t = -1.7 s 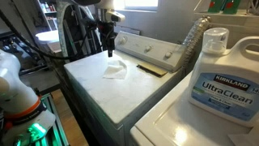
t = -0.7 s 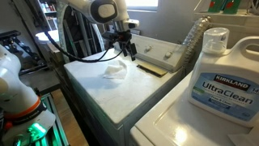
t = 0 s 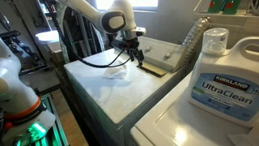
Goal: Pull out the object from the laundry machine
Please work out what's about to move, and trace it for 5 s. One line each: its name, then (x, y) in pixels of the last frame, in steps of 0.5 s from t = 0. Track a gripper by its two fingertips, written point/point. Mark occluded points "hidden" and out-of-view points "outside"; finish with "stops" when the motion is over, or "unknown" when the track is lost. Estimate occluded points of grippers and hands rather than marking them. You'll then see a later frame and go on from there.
beige lint trap lid: (153, 68) (153, 68) (153, 68) (153, 68) (153, 67) (154, 64) (156, 63) stops
gripper: (141, 65)/(133, 61) (145, 72)/(137, 68) (149, 73)/(140, 69) (151, 74)/(143, 69) (151, 74)/(143, 69) (151, 73)/(144, 68) (154, 68)/(148, 62) (153, 71)/(148, 64) (154, 74)/(151, 66) (152, 74)/(150, 67) (152, 75)/(150, 68)

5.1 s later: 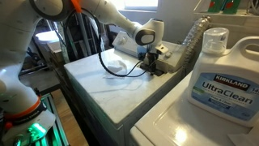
dark gray lint filter: (151, 70) (151, 70) (151, 70) (151, 70) (151, 70) (150, 71) (148, 71) (146, 72) (144, 73) stops
beige lint trap lid: (156, 62) (156, 62) (156, 62) (156, 62) (156, 62) (155, 64) (154, 66) (153, 67) stops
gripper: (152, 75)/(150, 68) (152, 75)/(149, 69) (152, 74)/(148, 68) (152, 74)/(146, 68) (151, 74)/(146, 68) (149, 75)/(144, 68) (147, 75)/(142, 69) (145, 76)/(139, 70) (133, 82)/(127, 75) (124, 87)/(117, 79) (132, 79)/(124, 73)

